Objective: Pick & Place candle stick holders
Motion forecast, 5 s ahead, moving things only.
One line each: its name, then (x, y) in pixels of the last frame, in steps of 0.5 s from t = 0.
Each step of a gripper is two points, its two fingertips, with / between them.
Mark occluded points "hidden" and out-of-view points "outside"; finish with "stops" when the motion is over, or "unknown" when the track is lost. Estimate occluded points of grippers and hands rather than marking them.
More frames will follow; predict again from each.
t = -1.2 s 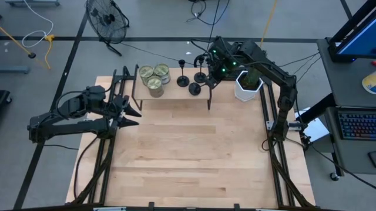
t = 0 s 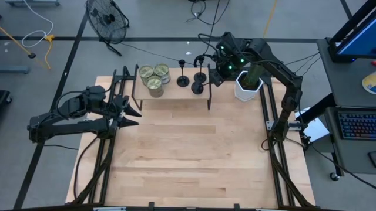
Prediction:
robot's left gripper: (142, 116)/(140, 124) (142, 116)/(140, 124) (142, 117)/(140, 124) (142, 116)/(140, 124) (142, 116)/(140, 124) (142, 116)/(140, 124) (142, 117)/(140, 124) (142, 116)/(140, 124) (142, 116)/(140, 123) (134, 116)/(131, 124) (134, 111)/(133, 119)
robot's right gripper: (215, 81)/(215, 81) (214, 79)/(215, 78) (213, 81)/(213, 81) (212, 81)/(212, 81) (210, 81)/(212, 80) (206, 77)/(208, 76) (203, 74)/(205, 73) (204, 72)/(205, 70) (223, 69)/(223, 69) (236, 81)/(236, 81) (236, 91)/(236, 90)

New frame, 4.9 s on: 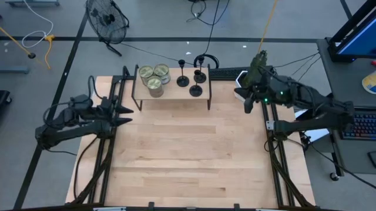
robot's left gripper: (134, 112)/(132, 120) (136, 108)/(136, 115) (141, 108)/(140, 115) (145, 108)/(146, 115) stops
robot's right gripper: (235, 89)/(235, 89) (235, 92)/(235, 92) (240, 94)/(240, 94) (241, 99)/(241, 99) (239, 103)/(239, 103) (237, 109)/(237, 108) (235, 112)/(235, 112) stops

